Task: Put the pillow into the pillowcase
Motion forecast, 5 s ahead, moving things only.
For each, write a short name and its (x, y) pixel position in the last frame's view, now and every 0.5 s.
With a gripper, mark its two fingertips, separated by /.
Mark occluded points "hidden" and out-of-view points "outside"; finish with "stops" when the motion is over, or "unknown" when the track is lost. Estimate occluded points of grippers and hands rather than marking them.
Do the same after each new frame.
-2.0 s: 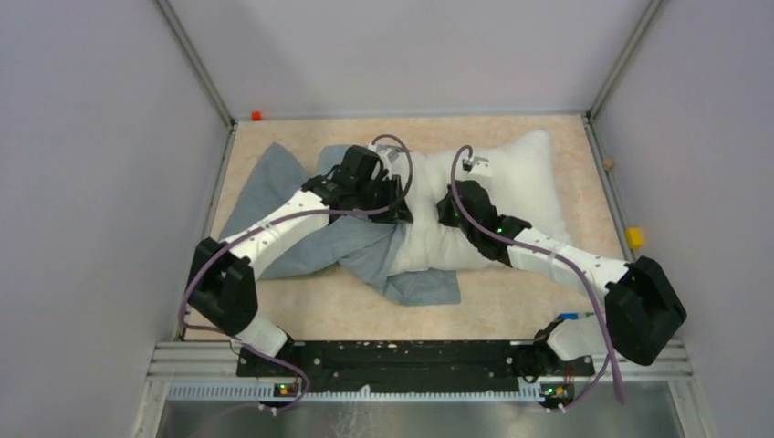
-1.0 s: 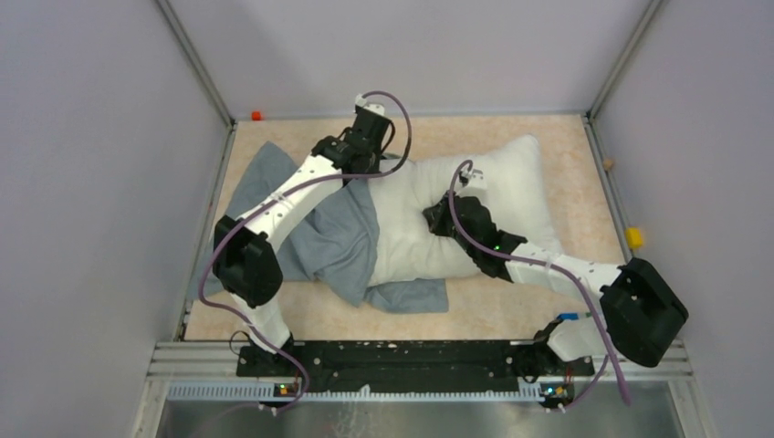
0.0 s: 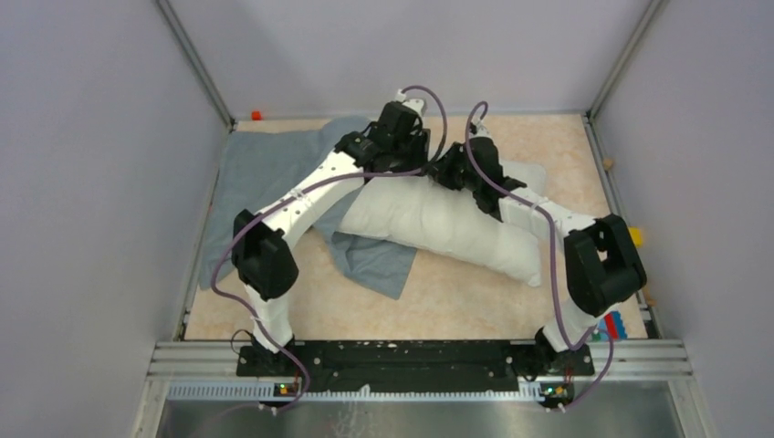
white pillow: (450, 213) (448, 209) (449, 207) (452, 206) (457, 203) (460, 202) (473, 202) (471, 220) stops
blue, tan and green pillowcase: (298, 201) (298, 201) (299, 198) (302, 194) (307, 190) (311, 186) (318, 210) (317, 221) (319, 224) (320, 226) (332, 215)
robot's left gripper: (412, 166)/(427, 168) (320, 209)/(353, 205) (330, 238)/(346, 232) (373, 193)/(381, 193) (314, 210)/(340, 203) (357, 204)/(357, 204) (426, 217)/(426, 217) (393, 224)/(412, 226) (354, 155)/(383, 153) (377, 173)/(377, 173) (435, 144)/(435, 144)
robot's right gripper: (426, 171)/(426, 171) (394, 176)/(424, 167) (384, 203)/(401, 188) (411, 151)/(412, 150) (409, 158)/(410, 157) (412, 156)/(413, 156) (424, 166)/(425, 166) (404, 204)/(411, 205) (396, 169)/(426, 167) (413, 190)/(414, 190) (416, 170)/(417, 170)

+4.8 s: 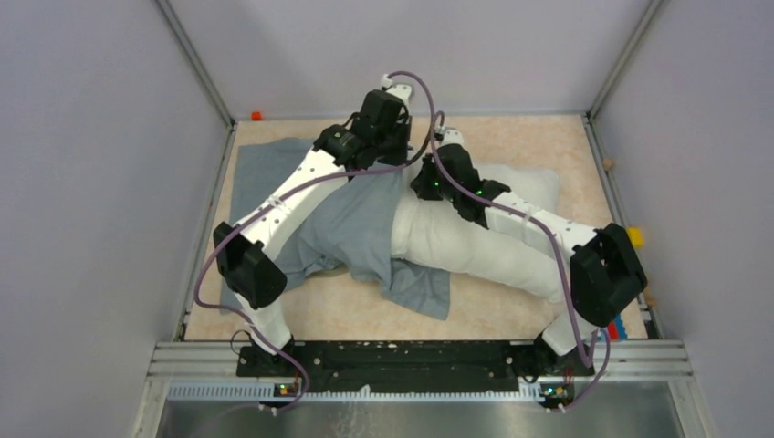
white pillow: (469, 223) (472, 219) (488, 227) (491, 225) (491, 225) (483, 223) (476, 223) (470, 223) (461, 220) (451, 219) (442, 211)
blue, tan and green pillowcase: (324, 224) (348, 197) (354, 207) (357, 208) (358, 208) (346, 205) (343, 199) (340, 196) (358, 227) (357, 242) (346, 222)
robot's left gripper: (408, 155)/(408, 155) (442, 153)/(442, 153) (436, 160)/(436, 160) (413, 166)/(413, 166) (421, 166)/(421, 166) (412, 175)/(433, 176) (355, 246)/(387, 247) (359, 264)/(375, 261) (438, 172)/(438, 172) (411, 177)/(411, 177) (407, 158)/(419, 157)
robot's right gripper: (413, 184)/(414, 184) (415, 166)/(416, 167) (427, 171)/(446, 178) (433, 173)/(457, 175) (445, 214)/(481, 207) (449, 198)/(450, 198) (440, 195)/(441, 195) (434, 195)/(435, 195) (422, 174)/(423, 175) (413, 177)/(413, 177) (418, 164)/(419, 164)

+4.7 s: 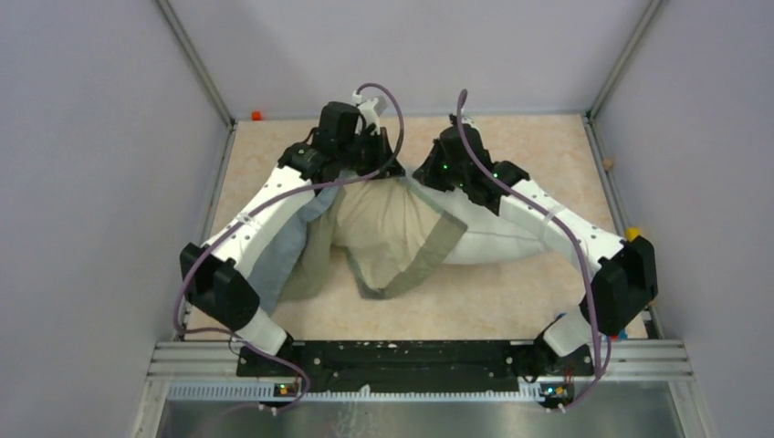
white pillow: (445, 220) (439, 203) (433, 186) (432, 181) (435, 181) (438, 177) (439, 171) (435, 179) (425, 201) stops
blue, tan and green pillowcase: (347, 238) (345, 207) (342, 176) (345, 166) (350, 175) (350, 184) (350, 176) (348, 179) (340, 198) (332, 203) (347, 206)
robot's left gripper: (403, 171)/(403, 171) (403, 153)/(431, 155) (377, 213)/(412, 218) (425, 176)/(425, 176) (435, 145)/(435, 145) (408, 154)/(408, 154) (415, 144)/(415, 144) (427, 147)/(427, 147) (406, 164)/(436, 169) (394, 195)/(429, 204) (474, 181)/(474, 181)
robot's right gripper: (414, 175)/(415, 176) (422, 152)/(422, 152) (426, 142)/(426, 143) (427, 140)/(427, 140) (419, 139)/(427, 150) (454, 83)/(476, 98) (498, 81)/(525, 97) (490, 157)/(514, 173) (468, 190)/(491, 205) (481, 192)/(510, 206) (469, 195)/(470, 196)

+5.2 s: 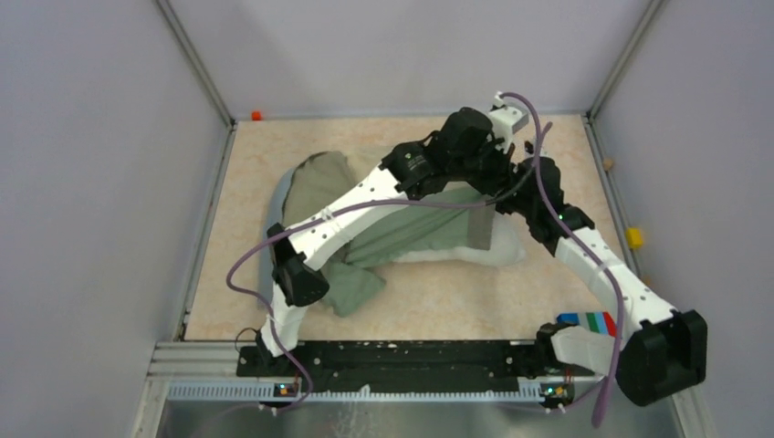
white pillow: (427, 214) (423, 227) (423, 226) (421, 228) (418, 224) (435, 229) (436, 228) (437, 227) (423, 220) (447, 213) (435, 208)
blue, tan and green pillowcase: (368, 227) (353, 253) (353, 251) (355, 245) (355, 211) (370, 208) (379, 205) (383, 201) (364, 170) (390, 132) (430, 119)
robot's left gripper: (511, 182)/(511, 182) (434, 176)/(461, 184) (359, 166)/(397, 171) (326, 252)/(354, 249) (353, 174)/(355, 174) (346, 169)/(380, 172) (328, 164)/(363, 164) (323, 161)/(358, 160) (321, 154)/(356, 155) (330, 132)/(363, 136) (357, 165)/(386, 166)
robot's right gripper: (472, 190)/(473, 191) (471, 198)/(498, 213) (476, 186)/(513, 193) (461, 239)/(465, 239) (440, 225)/(440, 225) (442, 239)/(476, 235) (384, 253)/(416, 225) (394, 262)/(410, 238) (383, 211)/(384, 210) (453, 173)/(454, 173) (458, 193)/(459, 193)

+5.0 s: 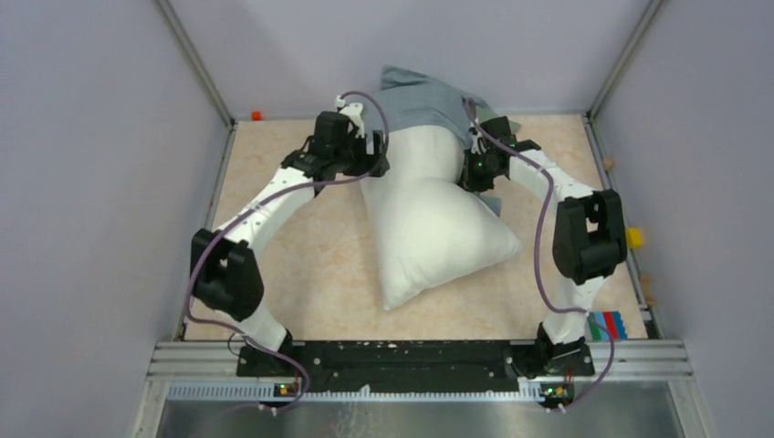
white pillow: (433, 208) (423, 208) (432, 245) (463, 227) (457, 220) (454, 221) (447, 216) (423, 206) stops
blue, tan and green pillowcase: (433, 119) (433, 122) (404, 139) (374, 178) (350, 174) (350, 174) (345, 175) (320, 179) stops
robot's left gripper: (358, 164)/(387, 166) (392, 138)/(398, 139) (384, 169)/(384, 169) (402, 190)/(411, 190) (371, 150)/(403, 154) (379, 162)/(389, 164) (395, 158)/(395, 158) (427, 158)/(427, 158) (341, 166)/(377, 169) (323, 176)/(347, 179) (357, 164)/(357, 164)
robot's right gripper: (458, 193)/(460, 193) (459, 181)/(483, 182) (423, 196)/(452, 193) (445, 186)/(467, 186) (445, 166)/(474, 168) (449, 200)/(478, 202) (456, 191)/(456, 191) (426, 172)/(427, 172) (419, 176)/(440, 179) (442, 202)/(474, 204) (450, 200)/(451, 200)

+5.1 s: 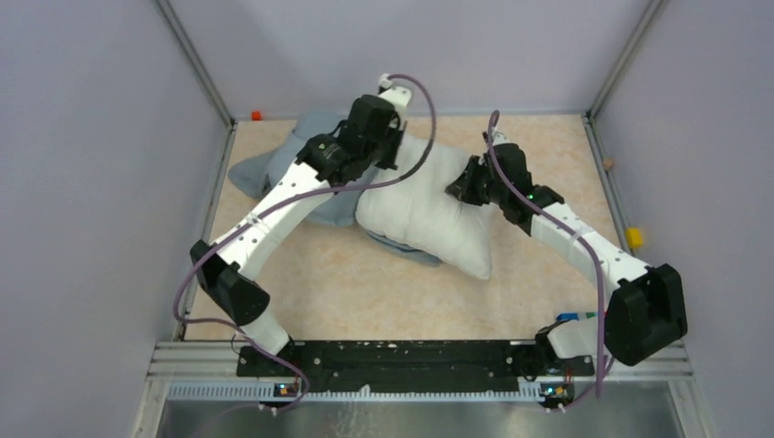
white pillow: (426, 200) (435, 209) (431, 219) (444, 222) (449, 222) (447, 219) (446, 219) (447, 215) (449, 211) stops
blue, tan and green pillowcase: (319, 173) (314, 217) (316, 201) (332, 180) (343, 170) (352, 167) (353, 167) (356, 162) stops
robot's left gripper: (394, 152)/(394, 152) (417, 153)/(417, 153) (423, 160)/(423, 160) (431, 156)/(431, 156) (421, 152)/(440, 156) (366, 175)/(393, 174) (361, 177)/(389, 174) (345, 167)/(375, 166) (326, 207)/(352, 198) (348, 195)/(365, 191) (378, 169)/(378, 169)
robot's right gripper: (448, 189)/(449, 189) (452, 180)/(453, 180) (449, 202)/(458, 204) (398, 226)/(426, 209) (407, 206)/(408, 206) (403, 207)/(404, 206) (401, 214)/(402, 213) (402, 204)/(402, 204) (405, 187)/(406, 187) stops

